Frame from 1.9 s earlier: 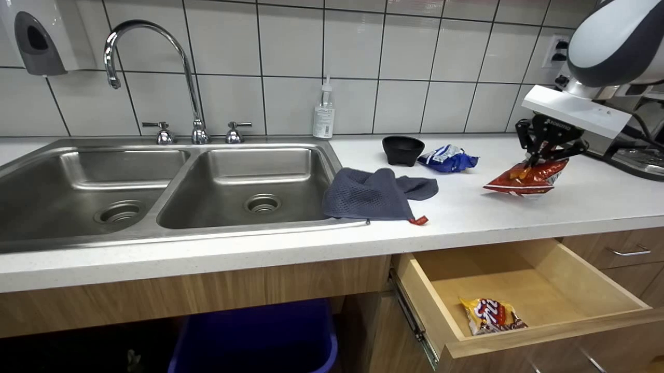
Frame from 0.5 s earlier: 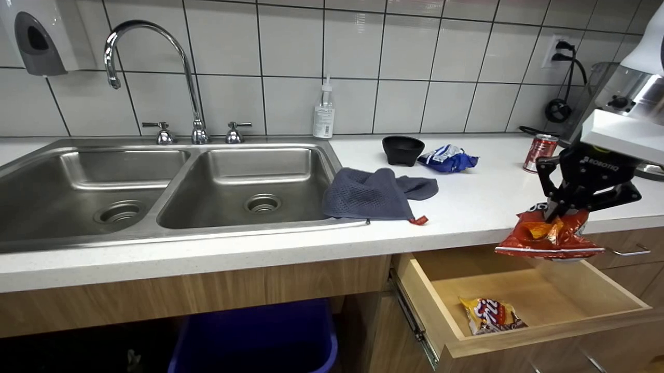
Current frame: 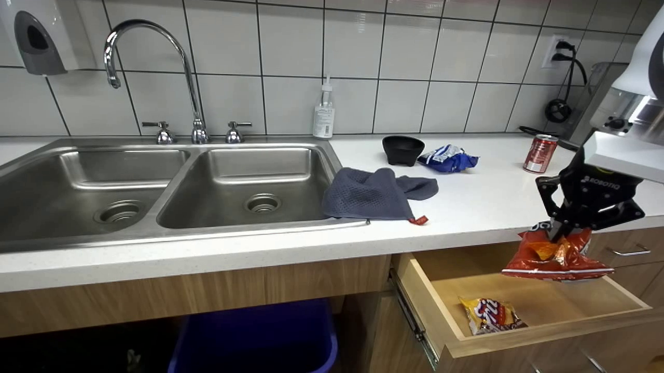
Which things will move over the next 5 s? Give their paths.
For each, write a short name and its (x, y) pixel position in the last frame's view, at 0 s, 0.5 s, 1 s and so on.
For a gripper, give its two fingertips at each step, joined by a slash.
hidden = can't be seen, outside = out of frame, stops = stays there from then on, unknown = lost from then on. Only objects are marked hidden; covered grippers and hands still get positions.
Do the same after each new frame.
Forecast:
red Doritos chip bag: (556, 257) (562, 281) (561, 291) (550, 286) (542, 282) (537, 289) (534, 297) stops
gripper: (554, 241)/(554, 240) (558, 266)/(558, 265) (558, 274)/(557, 274) (548, 270)/(548, 270) (538, 267)/(538, 267) (548, 266)/(519, 258) (563, 261)/(507, 248) (562, 244)/(507, 232) (564, 218)/(510, 206) (564, 198)/(512, 186) (556, 179)/(506, 167)

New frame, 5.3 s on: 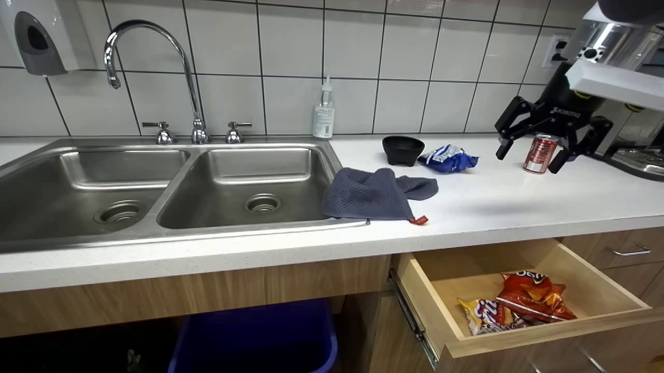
gripper: (549, 169)/(501, 159) (542, 158)/(498, 149) (530, 150)/(490, 145) (513, 148)/(476, 144) (499, 145)/(465, 142) (491, 144)/(457, 141) (491, 143)/(457, 141) (490, 146)/(456, 143) (489, 150)/(456, 149) (484, 150)/(452, 149) (479, 148)/(448, 148)

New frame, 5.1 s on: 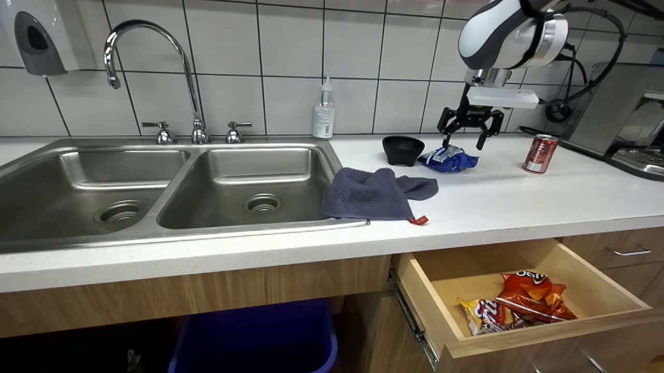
blue chip bag: (448, 160) (448, 160) (448, 160) (448, 160) (448, 159) (447, 159) (444, 157) (452, 159) (469, 167) (490, 180) (512, 192)
gripper: (478, 149)/(447, 148) (473, 150)/(443, 149) (464, 152)/(445, 152) (453, 153)/(452, 153) (452, 152)/(452, 152) (450, 151)/(450, 151) (444, 150)/(444, 150) (452, 151)/(452, 151) (472, 157)/(472, 157) (494, 166)/(494, 166) (516, 181)/(515, 181)

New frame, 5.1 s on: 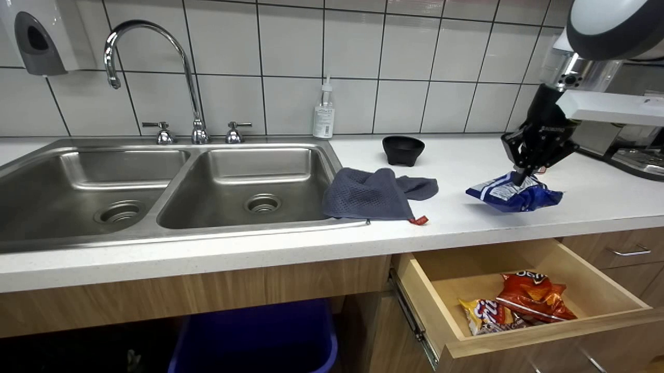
blue chip bag: (515, 194) (528, 217) (535, 232) (533, 241) (514, 250) (503, 255) (502, 261) (507, 267) (509, 271) (504, 275) (500, 279)
gripper: (518, 184)/(518, 184) (532, 207)/(531, 207) (537, 220)/(536, 220) (536, 230)/(535, 230) (516, 238)/(515, 238) (495, 246)/(495, 246) (493, 252)/(493, 252) (497, 259)/(497, 259) (500, 262)/(500, 262) (501, 265)/(501, 265) (508, 261)/(494, 268)

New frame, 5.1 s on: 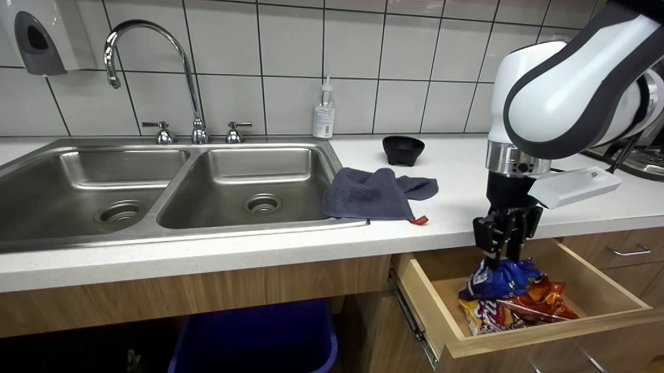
gripper: (510, 260)/(493, 268) (518, 252)/(487, 266) (522, 253)/(490, 268) (542, 261)/(507, 276) (572, 269)/(531, 283) (604, 287)/(558, 302) (631, 300)/(583, 317) (646, 315)/(597, 333) (654, 333)/(605, 353) (642, 329)/(595, 349) (631, 321)/(586, 341)

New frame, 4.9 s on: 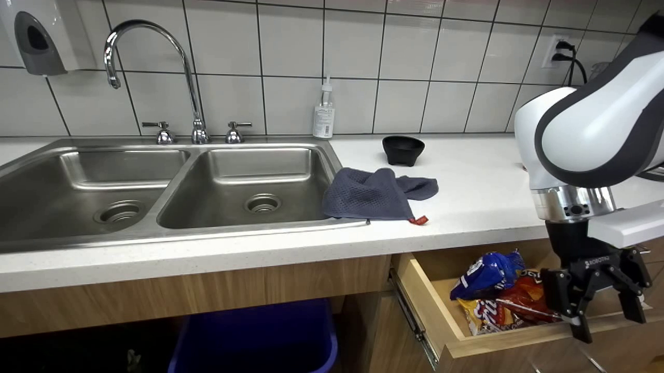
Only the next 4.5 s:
red Doritos chip bag: (534, 297) (534, 297) (530, 294) (520, 286) (514, 281) (510, 277) (505, 272) (500, 268) (495, 263) (487, 256)
blue chip bag: (489, 277) (488, 276) (486, 274) (479, 267) (473, 261) (470, 258) (466, 254) (462, 250) (459, 247) (453, 241)
yellow Fritos chip bag: (491, 317) (490, 316) (487, 313) (479, 304) (473, 296) (470, 292) (466, 287) (461, 281) (457, 275) (451, 268)
wooden drawer: (522, 308) (521, 307) (518, 305) (510, 297) (503, 290) (499, 286) (495, 282) (490, 277) (486, 273) (479, 266)
gripper: (631, 321)/(586, 341) (634, 326)/(589, 346) (628, 321)/(584, 341) (616, 311)/(573, 329) (604, 301)/(563, 320) (597, 298)/(559, 318) (585, 290)/(548, 308) (576, 283)/(540, 301) (566, 275)/(531, 292) (558, 268)/(523, 285)

